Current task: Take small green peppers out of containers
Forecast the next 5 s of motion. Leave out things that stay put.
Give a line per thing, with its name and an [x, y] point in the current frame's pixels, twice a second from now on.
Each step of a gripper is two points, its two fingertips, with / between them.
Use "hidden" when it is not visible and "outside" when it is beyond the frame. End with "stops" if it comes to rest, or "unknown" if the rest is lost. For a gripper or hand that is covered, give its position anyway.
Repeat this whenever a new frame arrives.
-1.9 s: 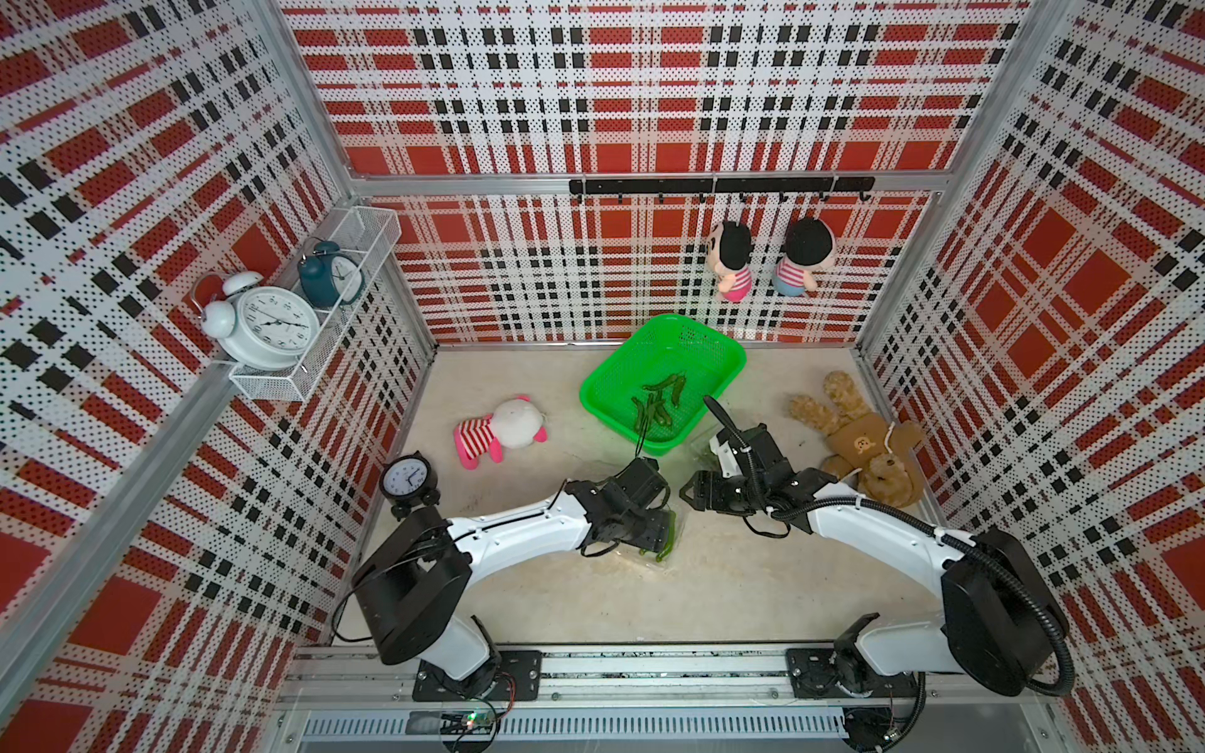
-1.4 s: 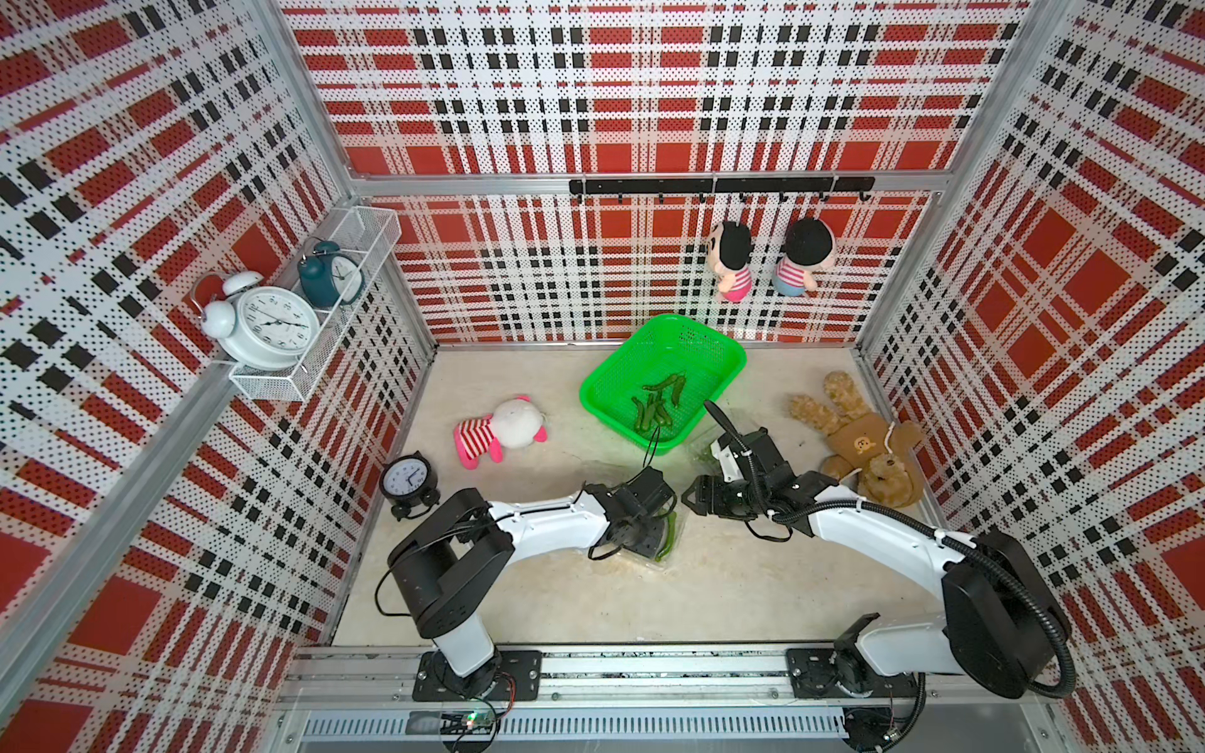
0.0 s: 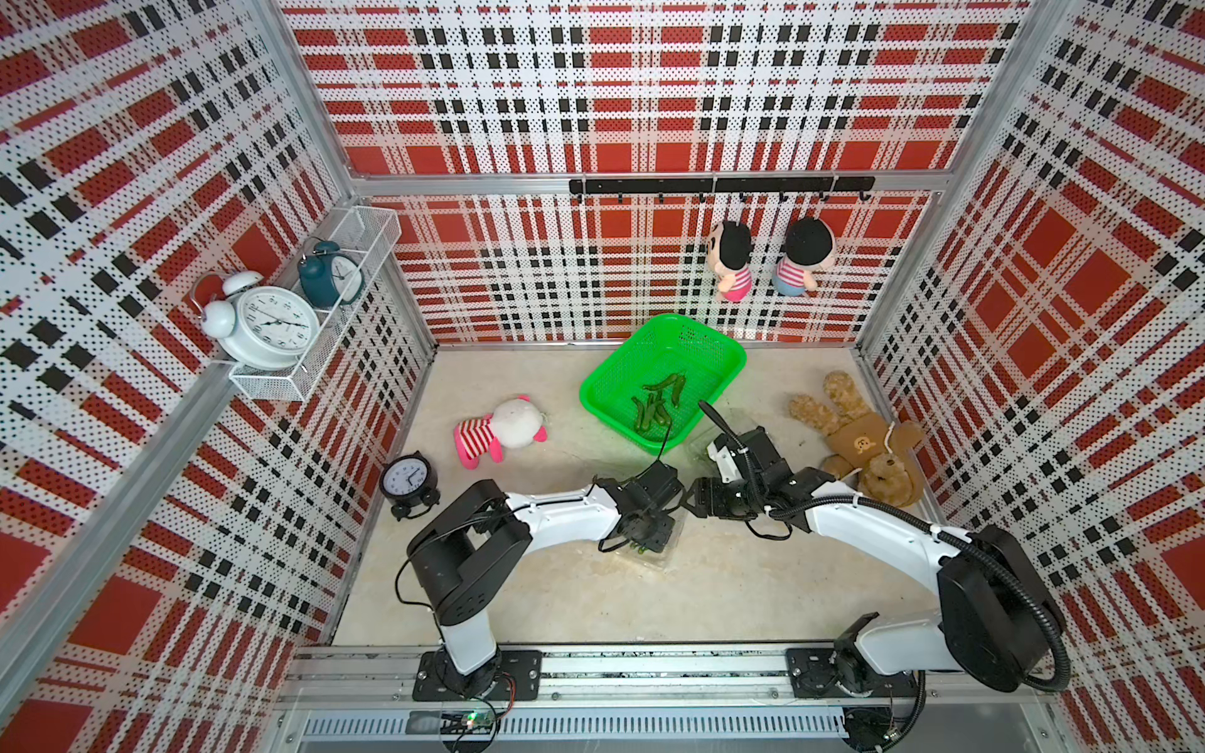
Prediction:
clear plastic clamshell container: [627, 518] [620, 511] [616, 506] [614, 504] [614, 503] [612, 503] [606, 504] [580, 502] [565, 497] stops
bunch of small green peppers: [653, 540] hidden hidden [653, 410] stops
robot's left gripper: [648, 528]/[663, 536] [648, 528]/[655, 532] [639, 457]/[646, 459] [652, 394]/[660, 396] [644, 404]/[681, 410] [634, 386]/[675, 394] [633, 497]/[659, 507] [595, 519]/[616, 523] [601, 471]/[649, 478] [621, 445]/[667, 457] [634, 445]/[679, 458]
robot's right gripper: [683, 502]/[711, 505] [683, 502]/[710, 505] [681, 499]/[709, 502] [681, 496]/[709, 501] [688, 499]/[717, 505] [693, 455]/[724, 458] [699, 456]/[731, 464] [710, 447]/[741, 460] [736, 409]/[765, 421] [730, 408]/[758, 416] [720, 434]/[744, 440]

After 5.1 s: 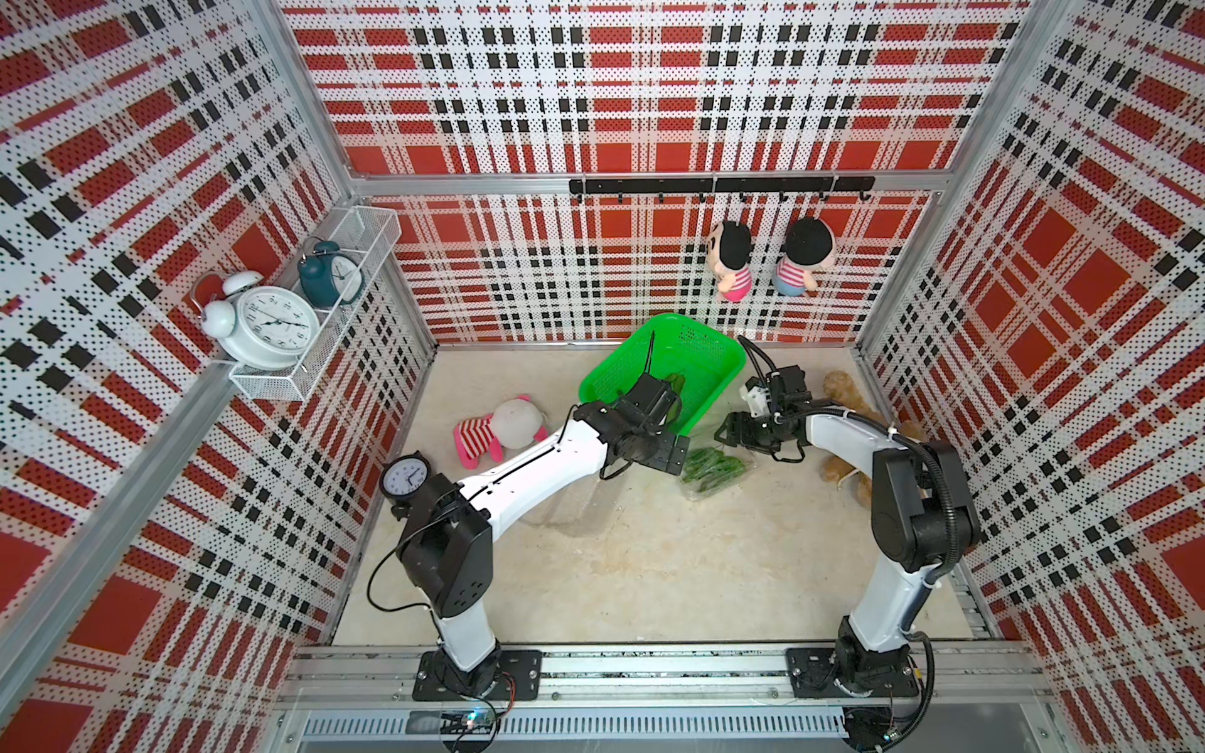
clear plastic clamshell container: [712, 469] [674, 488] [672, 487] [672, 485] [671, 482] [672, 484] [672, 481] [670, 480] [670, 482] [670, 486] [676, 491]
bunch of small green peppers: [653, 403] [653, 403] [654, 401] [652, 391] [642, 381] stops
bunch of small green peppers: [712, 469] [674, 488] [674, 487] [672, 483] [671, 482] [672, 484] [672, 481] [670, 480] [670, 482] [670, 486] [676, 491]
robot's left gripper: [636, 444]/[681, 458] [646, 445]/[689, 462] [631, 444]/[671, 458] [635, 422]/[672, 440] [608, 415]/[646, 426] [660, 445]/[699, 459] [668, 451]/[707, 461] [659, 437]/[699, 448] [663, 446]/[702, 455] [659, 450]/[699, 458] [656, 456]/[696, 462]
robot's right gripper: [715, 437]/[739, 442] [682, 461]/[707, 463] [690, 453]/[718, 456] [700, 460]/[729, 465] [709, 498]/[733, 507] [700, 506]/[718, 516] [695, 498]/[715, 506] [702, 517]/[722, 526] [694, 502]/[711, 512] [690, 494]/[706, 505] [692, 490]/[705, 500]

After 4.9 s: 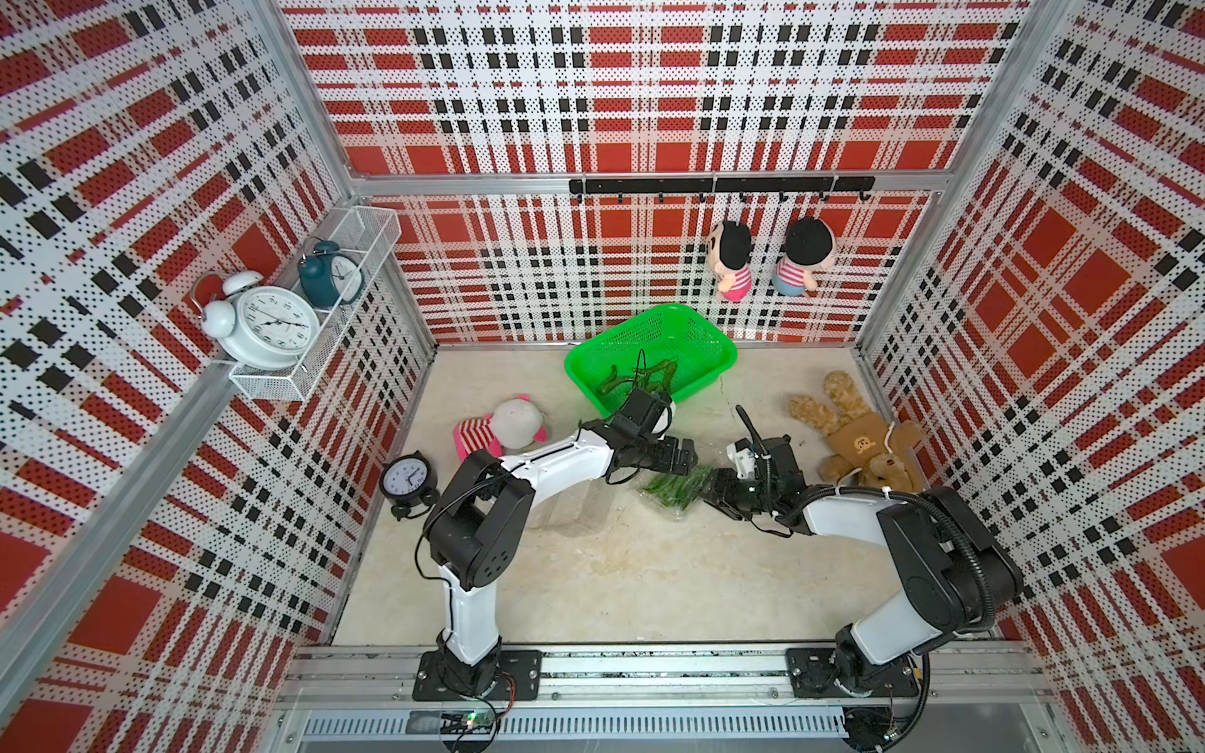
robot's left gripper: [657, 457]/[697, 462] [649, 443]/[692, 458] [657, 449]/[685, 457] [663, 439]/[698, 442] [653, 468]/[697, 484] [649, 463]/[691, 480] [654, 468]/[695, 489] [647, 465]/[687, 490] [641, 449]/[681, 475] [653, 452]/[694, 479] [648, 471]/[687, 501]
robot's right gripper: [690, 489]/[704, 499] [697, 497]/[705, 502] [698, 492]/[701, 494] [697, 485]/[699, 486] [693, 465]/[694, 466] [690, 470]/[692, 471] [692, 480]/[693, 481] stops

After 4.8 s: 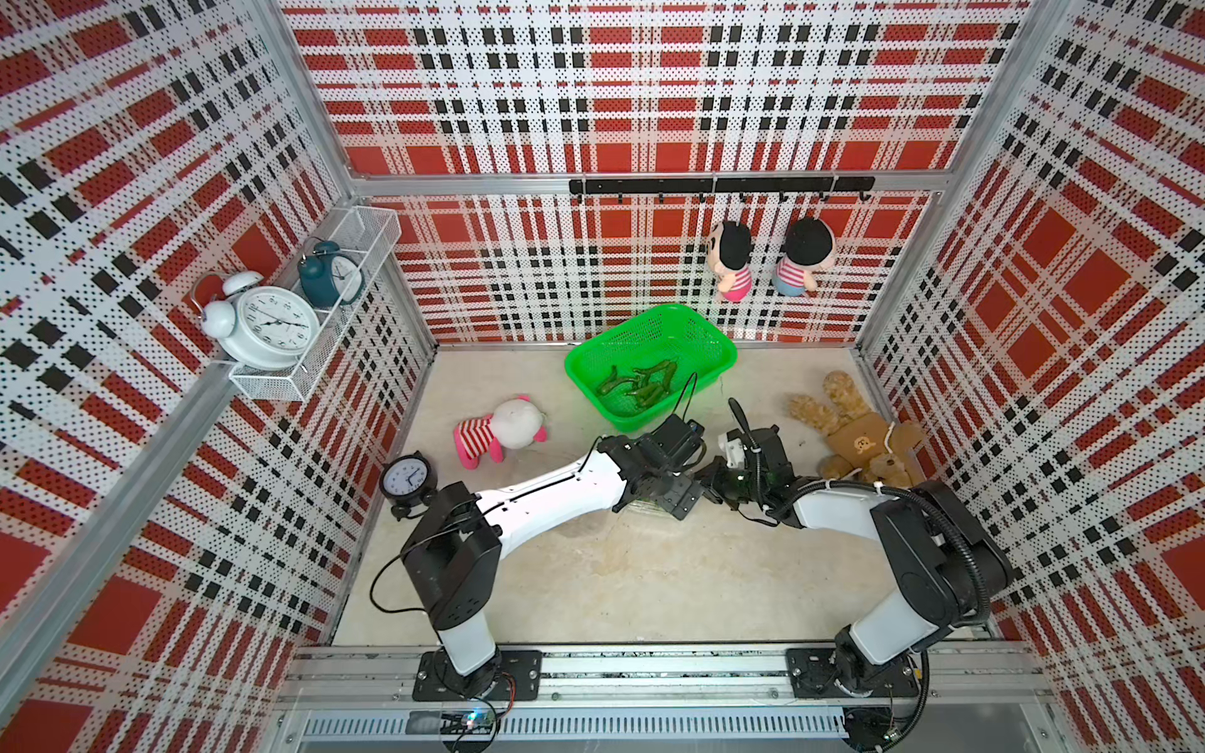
clear plastic clamshell container: [663, 489] [663, 489] [661, 486] [660, 481] [660, 485] [660, 491] [663, 492] [675, 483] [685, 476] stops
bunch of small green peppers: hidden hidden hidden hidden [660, 487] [661, 493] [665, 493] [676, 488] stops
robot's left gripper: [649, 467]/[688, 497] [652, 475]/[688, 507] [642, 465]/[679, 488] [638, 452]/[676, 475] [637, 450]/[672, 475] [629, 443]/[664, 466] [625, 437]/[660, 460] [591, 408]/[635, 429] [571, 423]/[616, 445] [603, 409]/[652, 418] [625, 424]/[668, 427]
robot's right gripper: [685, 480]/[686, 482] [684, 479]/[685, 480] [689, 481]/[690, 482] [685, 476]/[687, 477] [687, 477]/[688, 478] [689, 486]/[690, 486] [690, 488]/[691, 489] [702, 486]/[704, 487] [707, 461]/[730, 467] [673, 469]/[695, 470] [672, 478]/[691, 479]

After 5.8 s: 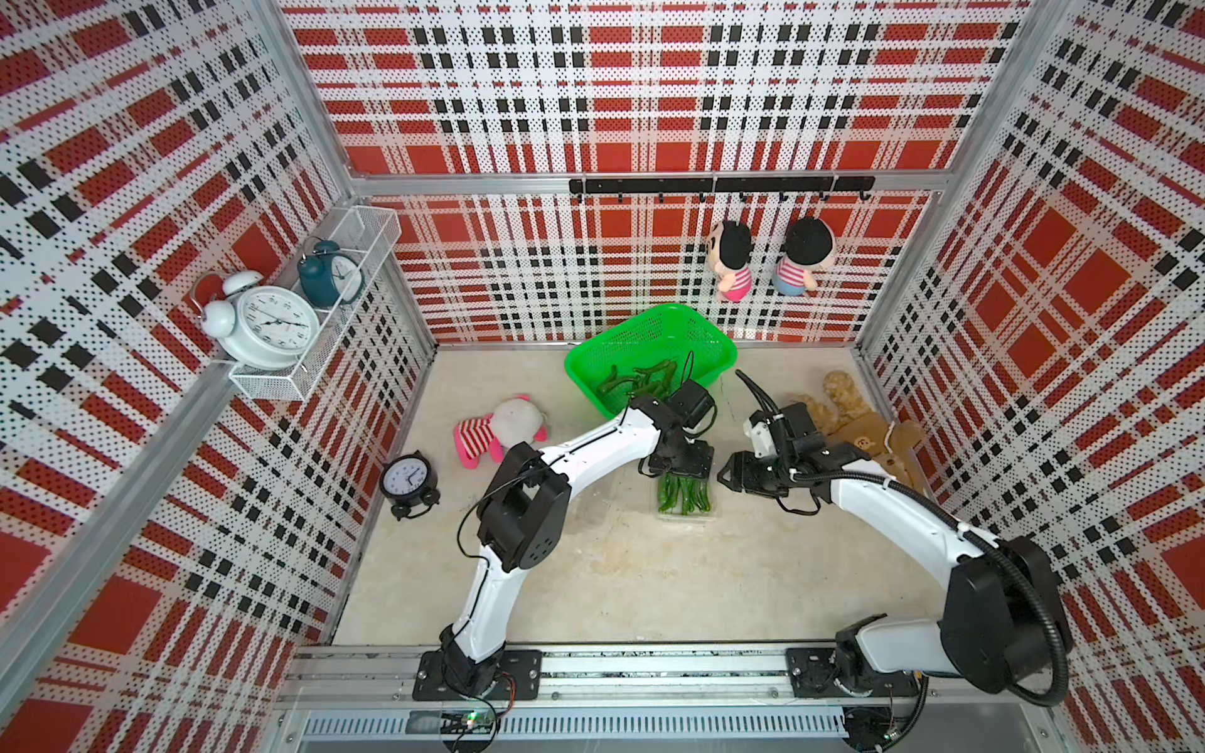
robot's left gripper: [676, 472]/[709, 477] [684, 480]/[697, 483] [686, 480]/[687, 480] [664, 460]/[699, 464] [681, 484]/[695, 486] [683, 481]/[691, 482] [687, 478]/[690, 479] [677, 477]/[698, 482] [688, 479]/[689, 479] [678, 456]/[709, 464] [687, 493]/[700, 499]

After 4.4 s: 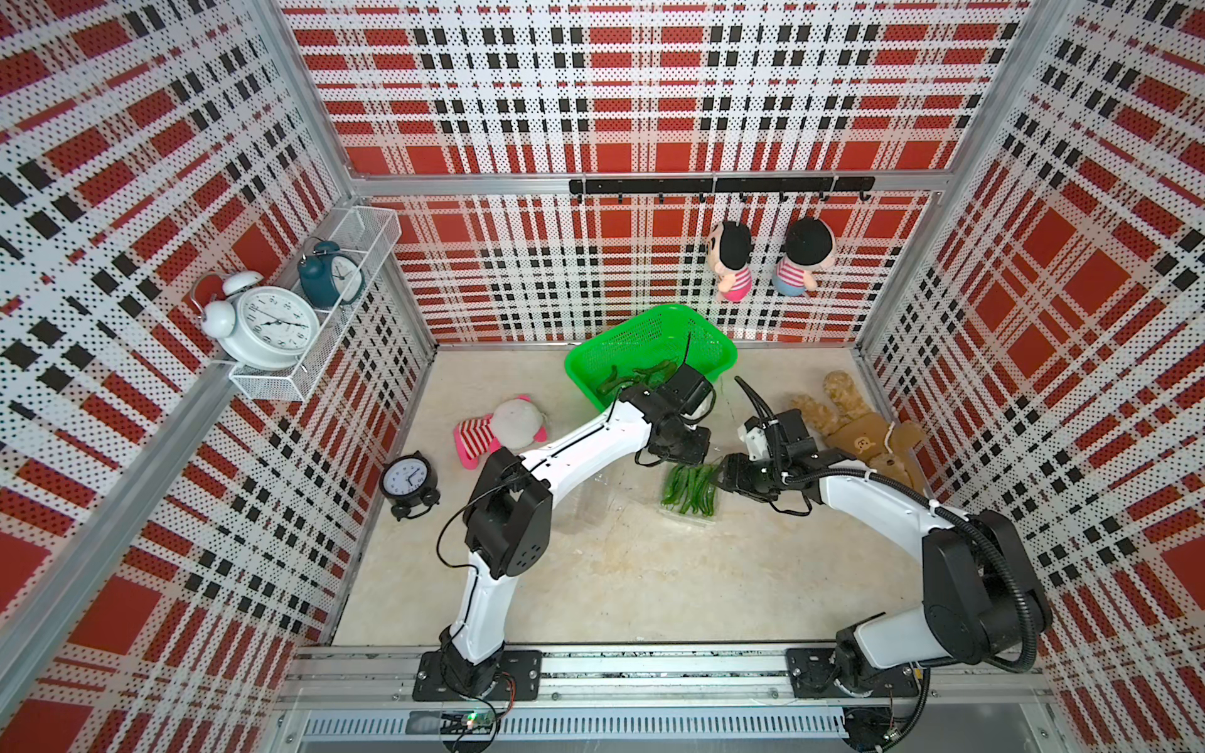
robot's left gripper: [689, 456]/[702, 459] [689, 487]/[703, 493] [675, 497]/[698, 509] [686, 499]/[689, 500] [679, 464]/[682, 466] [685, 458]/[691, 461] [686, 472]/[703, 480] [678, 469]/[697, 480] [663, 474]/[688, 487] [667, 481]/[692, 496] [677, 481]/[697, 492]

